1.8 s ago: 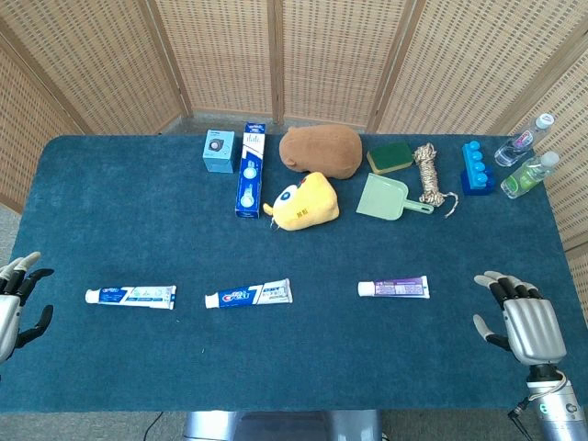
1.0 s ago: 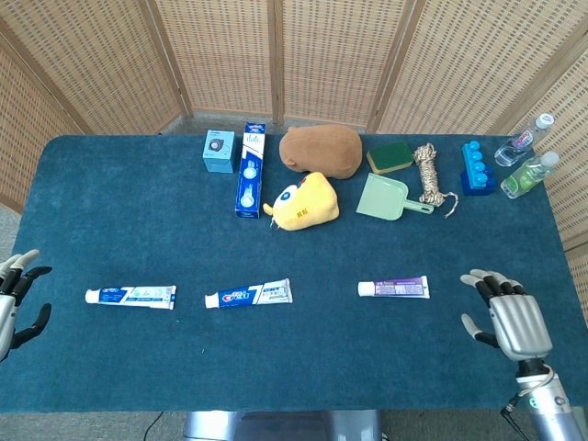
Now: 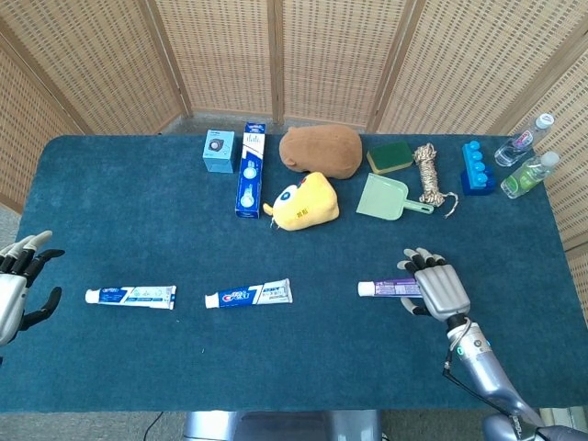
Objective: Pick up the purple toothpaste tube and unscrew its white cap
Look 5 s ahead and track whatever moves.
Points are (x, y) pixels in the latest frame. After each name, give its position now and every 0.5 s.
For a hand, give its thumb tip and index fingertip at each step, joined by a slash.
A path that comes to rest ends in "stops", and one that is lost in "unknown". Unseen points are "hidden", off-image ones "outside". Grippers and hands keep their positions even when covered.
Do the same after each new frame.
purple toothpaste tube with white cap: (394, 288) (394, 288) (393, 288) (385, 290) (383, 288) (386, 292) (387, 302) (380, 300) (366, 309) (352, 311) (339, 314)
left robot hand: (58, 289)/(63, 252) (57, 290)/(62, 254) (52, 292)/(57, 256) (47, 295)/(51, 257) (49, 297)/(52, 259) (58, 297)/(62, 258) (76, 291)/(84, 254) (116, 289)/(127, 253) (158, 289)/(176, 254) (200, 296)/(220, 264) (236, 304)/(259, 272)
right robot hand: (402, 299)/(399, 265) (406, 299)/(404, 268) (406, 300)/(405, 274) (399, 299)/(396, 277) (395, 300)/(393, 279) (395, 307)/(394, 286) (394, 314)/(393, 293) (389, 314)/(389, 291) (375, 323)/(374, 298) (363, 326)/(361, 301) (350, 328)/(347, 304)

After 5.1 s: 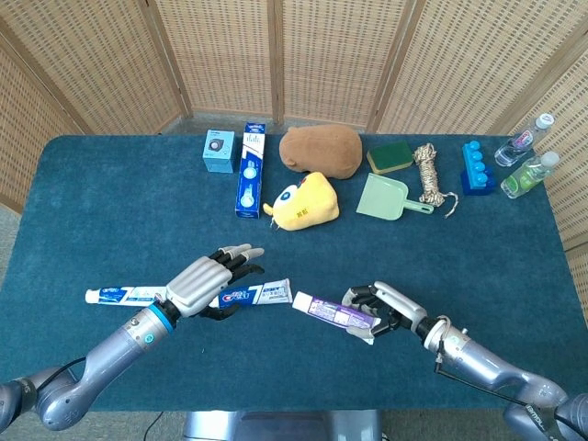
purple toothpaste tube with white cap: (336, 314) (323, 320) (316, 318) (313, 321) (313, 322) (313, 321) (318, 318) (321, 311) (317, 308) stops
left robot hand: (239, 305)/(263, 271) (254, 312)/(279, 279) (266, 318)/(292, 286) (270, 317)/(293, 291) (271, 318)/(288, 298) (271, 318)/(284, 299) (266, 313)/(279, 300) (261, 309)/(276, 294) (265, 307)/(290, 272) (271, 308)/(295, 278) (272, 309)/(291, 285)
right robot hand: (347, 329)/(345, 304) (335, 333)/(333, 309) (328, 332)/(324, 307) (325, 336)/(322, 311) (325, 337)/(322, 311) (326, 336)/(322, 311) (330, 331)/(327, 307) (333, 323)/(330, 300) (330, 320)/(327, 297) stops

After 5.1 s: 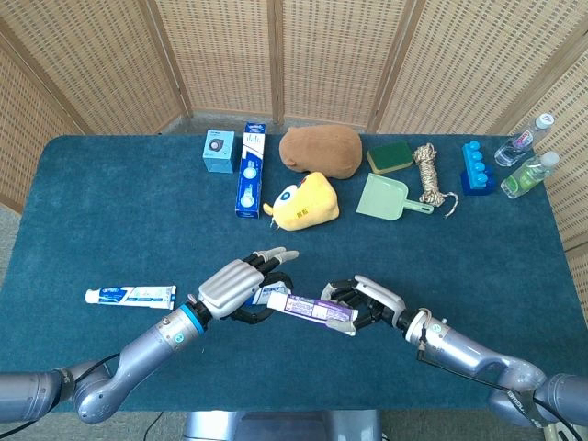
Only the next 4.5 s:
purple toothpaste tube with white cap: (313, 311) (314, 314) (319, 317) (316, 323) (327, 310) (358, 284) (380, 284) (389, 283) (393, 280) (394, 279)
left robot hand: (272, 309)/(290, 287) (272, 309)/(286, 291) (270, 302)/(278, 292) (273, 305)/(280, 302) (241, 285)/(261, 259) (168, 281)/(187, 247) (92, 291)/(104, 254) (69, 294)/(78, 256) (57, 300)/(66, 264) (33, 316)/(40, 284)
right robot hand: (327, 322)/(323, 300) (327, 327)/(323, 302) (332, 332)/(329, 308) (327, 335)/(324, 312) (337, 322)/(335, 299) (365, 298)/(367, 276) (388, 297)/(389, 276) (401, 286)/(402, 266) (420, 284)/(420, 258) (454, 283)/(453, 264)

